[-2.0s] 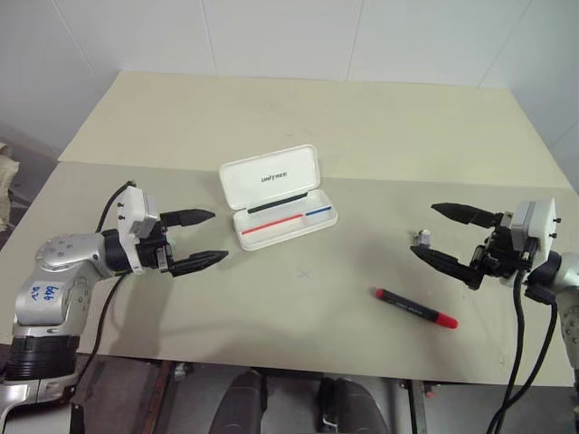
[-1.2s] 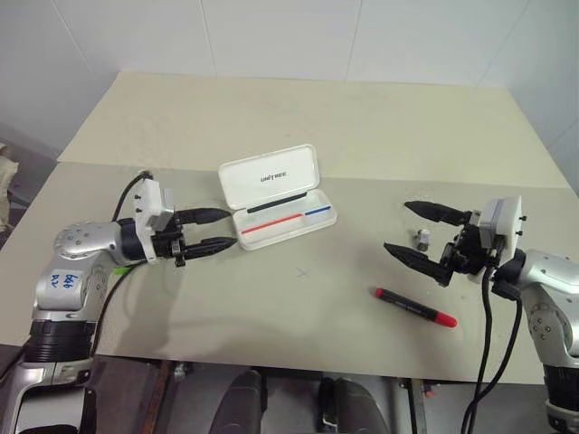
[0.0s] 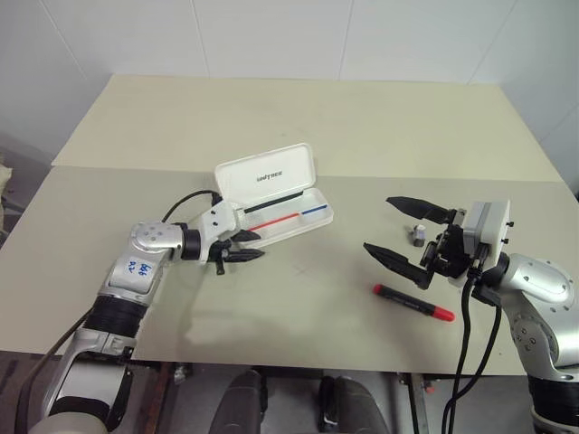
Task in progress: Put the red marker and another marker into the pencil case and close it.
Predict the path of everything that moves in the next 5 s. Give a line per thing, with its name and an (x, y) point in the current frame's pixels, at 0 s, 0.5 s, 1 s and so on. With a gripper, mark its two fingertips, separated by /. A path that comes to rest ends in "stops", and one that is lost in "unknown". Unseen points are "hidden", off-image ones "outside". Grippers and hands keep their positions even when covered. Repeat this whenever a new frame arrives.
white pencil case: (273, 196) (273, 196) (285, 201) (292, 222) (298, 237) (297, 233) (296, 232) (295, 241) stops
left gripper: (261, 237)/(265, 253) (264, 239)/(269, 250) (267, 242)/(271, 250) (267, 263)/(269, 271) (270, 278)/(270, 288) (278, 264)/(277, 306) (272, 261)/(272, 305) (277, 281)/(275, 323) (282, 259)/(282, 302) (271, 254)/(269, 301) (253, 251)/(248, 301)
right gripper: (385, 200)/(363, 244) (386, 196)/(363, 241) (386, 195)/(363, 240) (386, 195)/(362, 240) (385, 195)/(363, 240) (384, 195)/(361, 239) (376, 195)/(355, 241) (378, 203)/(357, 247) (378, 203)/(356, 247) (391, 228)/(373, 269) (407, 260)/(394, 297)

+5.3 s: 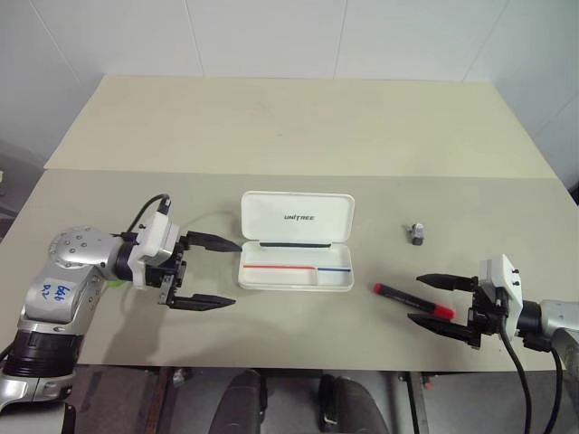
white pencil case: (297, 241) (293, 241) (289, 241) (284, 241) (277, 241) (273, 241) stops
black marker with red cap: (413, 301) (399, 280) (380, 254) (329, 245) (292, 248) (289, 253) stops
pale highlighter with green cap: (138, 266) (133, 268) (128, 270) (123, 274) (116, 280) (112, 282) (112, 282) (109, 285) (109, 284) (132, 273) (161, 260)
small grey and white eraser: (417, 234) (413, 232) (408, 230) (403, 227) (395, 224) hidden hidden (393, 225) stops
left gripper: (242, 250)/(236, 301) (227, 237)/(223, 287) (219, 228)/(216, 277) (212, 223)/(213, 270) (212, 222)/(216, 269) (214, 222)/(219, 269) (194, 228)/(206, 274) (103, 249)/(131, 284) (97, 263)/(121, 296) (122, 259)/(140, 287) (154, 250)/(167, 273)
right gripper: (416, 278)/(407, 315) (403, 267)/(397, 294) (385, 248)/(382, 266) (333, 241)/(332, 254) (295, 238)/(295, 254) (273, 215)/(276, 260) (325, 200)/(319, 248) (363, 193)/(350, 233) (360, 196)/(346, 238) (360, 202)/(351, 248) (361, 210)/(357, 260)

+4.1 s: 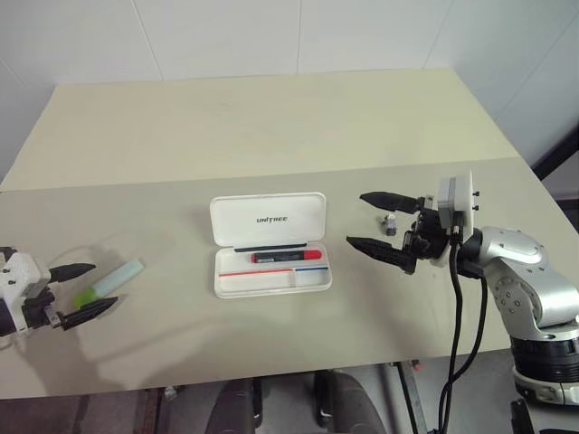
pale highlighter with green cap: (109, 284) (138, 271) (167, 257) (200, 250) (247, 266) (258, 270) (259, 275) stops
left gripper: (96, 266)/(119, 298) (128, 257)/(146, 284) (161, 248)/(173, 270) (197, 242)/(204, 260) (246, 258)/(251, 278) (257, 262)/(261, 281) (261, 259)/(261, 296) (265, 245)/(265, 288) (269, 229)/(271, 274) (261, 220)/(264, 267) (251, 215)/(255, 262)
right gripper: (359, 196)/(346, 239) (360, 204)/(352, 250) (361, 212)/(358, 262) (367, 220)/(368, 273) (376, 223)/(370, 273) (380, 224)/(369, 272) (380, 221)/(368, 270) (389, 220)/(365, 252) (401, 219)/(362, 230) (399, 218)/(371, 222) (397, 213)/(384, 213)

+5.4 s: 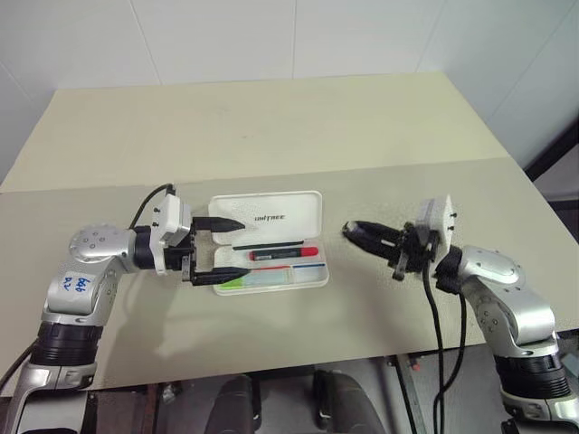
white pencil case: (268, 242) (268, 242) (268, 242) (268, 242) (268, 242) (268, 242) (268, 242) (271, 248) (277, 258) (280, 265) (280, 266)
small grey and white eraser: (354, 230) (324, 255) (308, 269) (306, 273) (306, 275) (306, 275) (307, 275) (310, 275) (313, 276) (315, 276) hidden
left gripper: (245, 227)/(252, 270) (243, 235)/(248, 281) (242, 238)/(247, 284) (242, 235)/(248, 280) (234, 231)/(241, 275) (222, 238)/(226, 257) (197, 191)/(199, 195) (199, 179)/(201, 183) (226, 219)/(227, 223) (248, 252)/(249, 256) (244, 249)/(245, 256)
right gripper: (354, 222)/(343, 232) (319, 248)/(314, 261) (302, 263)/(298, 276) (299, 254)/(300, 285) (334, 225)/(329, 269) (375, 203)/(362, 248) (384, 204)/(371, 248) (382, 208)/(369, 252) stops

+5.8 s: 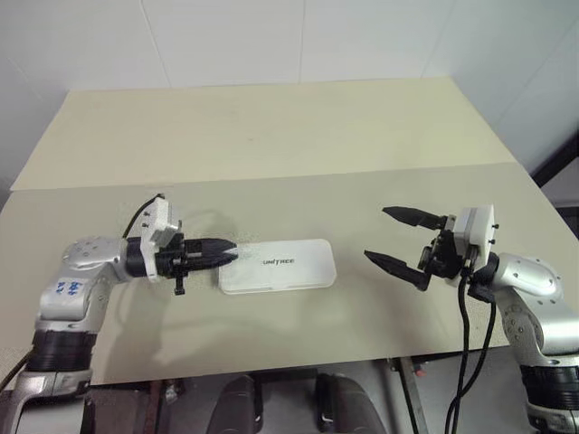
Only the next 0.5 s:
left gripper: (237, 245)/(238, 256) (210, 223)/(225, 262)
right gripper: (382, 210)/(364, 251) (397, 209)/(379, 249)

